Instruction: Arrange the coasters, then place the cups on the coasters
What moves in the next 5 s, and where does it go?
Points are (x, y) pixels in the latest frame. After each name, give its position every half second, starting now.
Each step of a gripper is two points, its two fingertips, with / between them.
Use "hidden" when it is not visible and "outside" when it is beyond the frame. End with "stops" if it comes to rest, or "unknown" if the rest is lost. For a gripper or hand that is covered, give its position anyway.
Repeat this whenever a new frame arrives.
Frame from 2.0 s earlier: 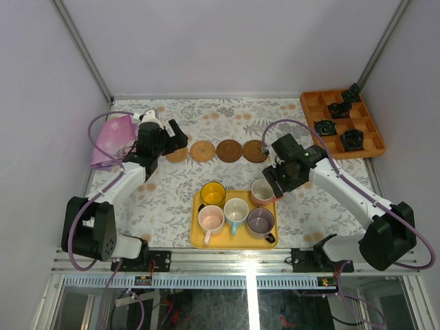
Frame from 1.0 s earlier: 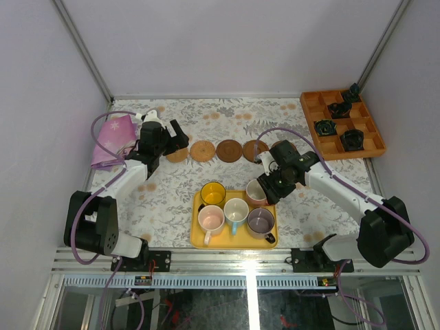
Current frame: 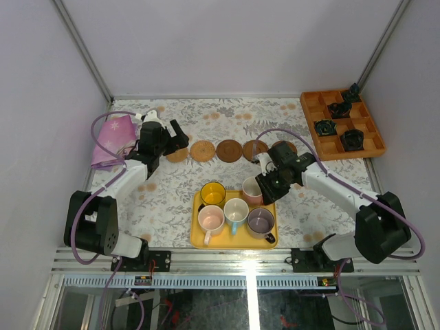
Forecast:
pink mug with white interior: (254, 190) (254, 189) (260, 178) (274, 150) (285, 140) stops
robot's right gripper: (264, 203)/(269, 200) (264, 201)/(266, 200) (270, 190)/(272, 189) (281, 163)/(283, 162) (287, 148)/(289, 148) (287, 149)/(289, 149) (286, 153)/(288, 153) (286, 155)/(288, 155) (284, 156)/(290, 155) (282, 154)/(294, 154) (288, 158)/(299, 157)

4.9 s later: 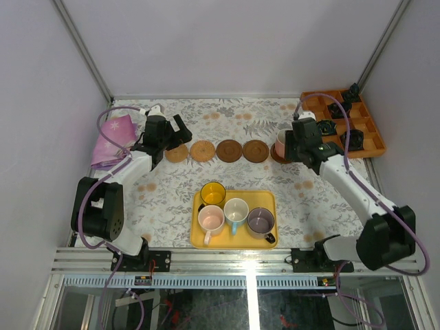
purple mug with black handle: (261, 223) (261, 223) (261, 223) (261, 224) (261, 223) (259, 215) (257, 207) (254, 199) stops
robot's left gripper: (171, 141)/(190, 133) (173, 142)/(192, 134) (173, 147)/(192, 140) (172, 147)/(192, 140) (172, 148)/(192, 141) (172, 148)/(192, 141) (172, 148)/(192, 141) (174, 146)/(193, 139) stops
robot's right gripper: (288, 154)/(300, 154) (268, 187)/(275, 185) (259, 210)/(266, 206) (264, 207)/(264, 207) (266, 206)/(269, 205) (266, 209)/(272, 207) (269, 203)/(269, 203) (262, 187)/(265, 185) (257, 186)/(273, 179) (256, 207)/(272, 201) (254, 214)/(267, 209)

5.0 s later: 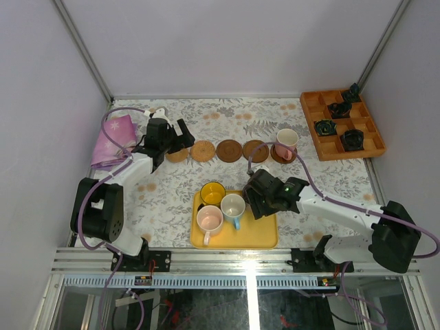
purple mug with black handle: (254, 198) (252, 195) (255, 181) (262, 149) (258, 139) (258, 141) stops
robot's left gripper: (174, 145)/(194, 138) (174, 145)/(194, 138) (173, 145)/(193, 138) (166, 154)/(187, 147) (170, 159)/(192, 153) (172, 162)/(194, 157) (172, 164)/(194, 160) (172, 164)/(194, 160) (172, 164)/(194, 160) (174, 164)/(196, 160) (176, 162)/(198, 158)
robot's right gripper: (254, 214)/(267, 209) (259, 213)/(260, 212) (263, 206)/(266, 205) (266, 168)/(269, 168) (260, 152)/(262, 152) (259, 155)/(261, 155) (257, 158)/(259, 157) (257, 158)/(259, 158) (258, 158)/(260, 158) (252, 156)/(264, 155) (258, 157)/(271, 156)

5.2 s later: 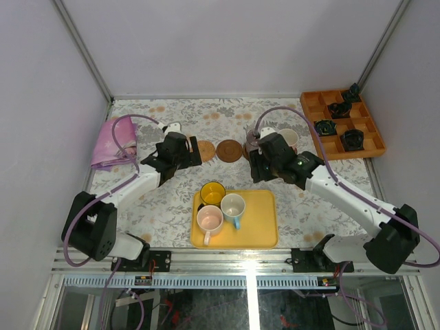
robot's left gripper: (177, 161)/(199, 157) (179, 164)/(202, 161) (175, 170)/(198, 166) (174, 173)/(197, 169) (173, 175)/(196, 171) (173, 176)/(196, 172) (175, 173)/(198, 170) (171, 168)/(194, 165) stops
robot's right gripper: (252, 175)/(265, 171) (240, 201)/(257, 191) (236, 225)/(252, 214) (232, 230)/(247, 220) (235, 225)/(242, 221) (243, 221)/(245, 220) (239, 185)/(241, 184) (232, 158)/(234, 157) (226, 156)/(228, 156) stops

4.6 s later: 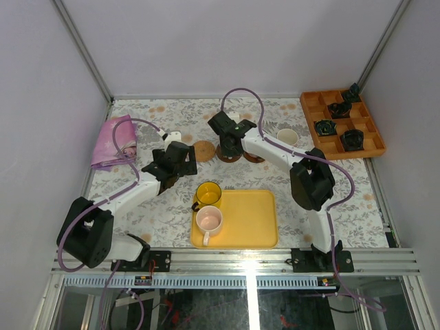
robot's left gripper: (168, 168)/(192, 166) (168, 168)/(191, 166) (168, 168)/(191, 166) (168, 168)/(191, 166) (168, 168)/(191, 166) (168, 168)/(191, 166) (168, 168)/(191, 166) (169, 169)/(193, 167) (181, 187)/(199, 187) (177, 203)/(196, 201) (179, 208)/(197, 207)
robot's right gripper: (229, 155)/(231, 155) (228, 157)/(230, 156) (229, 155)/(231, 155) (223, 154)/(232, 154) (226, 157)/(233, 157) (226, 156)/(233, 156) (228, 159)/(235, 159) (232, 167)/(246, 166) (238, 167)/(252, 165) stops

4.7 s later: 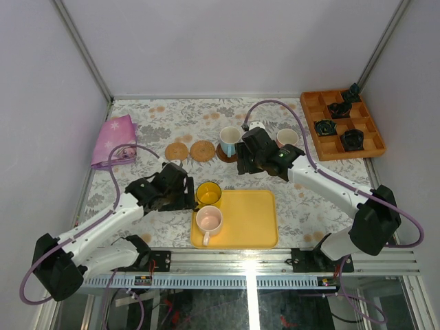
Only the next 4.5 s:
yellow mug with black handle: (208, 195) (208, 195) (211, 195) (212, 193) (210, 188) (208, 167) (203, 146) (200, 137) (202, 140) (202, 140)
robot's left gripper: (176, 207)/(196, 206) (183, 208)/(200, 209) (193, 208)/(204, 211) (203, 211)/(205, 211) (202, 205)/(205, 206) (202, 186)/(204, 187) (193, 167)/(196, 167) (193, 158)/(195, 158) stops
robot's right gripper: (238, 168)/(252, 165) (238, 167)/(252, 164) (238, 167)/(252, 164) (239, 169)/(253, 166) (240, 170)/(254, 167) (248, 177)/(261, 175) (260, 177)/(272, 176) stops

